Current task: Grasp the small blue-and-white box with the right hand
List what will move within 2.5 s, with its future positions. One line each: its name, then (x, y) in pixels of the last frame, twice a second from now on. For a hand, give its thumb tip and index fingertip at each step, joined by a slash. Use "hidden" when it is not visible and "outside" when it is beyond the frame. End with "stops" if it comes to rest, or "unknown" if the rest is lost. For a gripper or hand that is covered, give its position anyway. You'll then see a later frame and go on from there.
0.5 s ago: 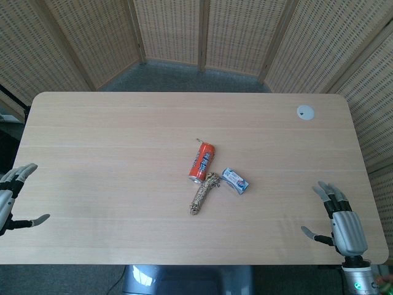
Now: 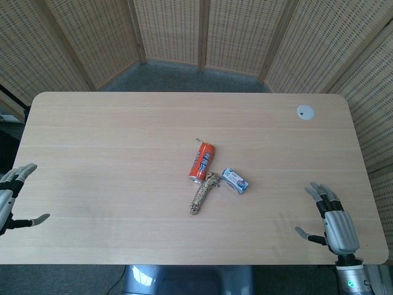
small blue-and-white box: (235, 181) (235, 181) (235, 181) (235, 181) (236, 178) (235, 156)
left robot hand: (49, 214)/(36, 165) (48, 213)/(36, 165) (42, 210)/(26, 162) (43, 210)/(28, 162) (44, 210)/(30, 162) (47, 210)/(33, 163)
right robot hand: (295, 227)/(305, 187) (254, 214)/(259, 175) (231, 202)/(235, 167) (230, 191)/(233, 167) (231, 184)/(237, 171) (229, 163)/(236, 149)

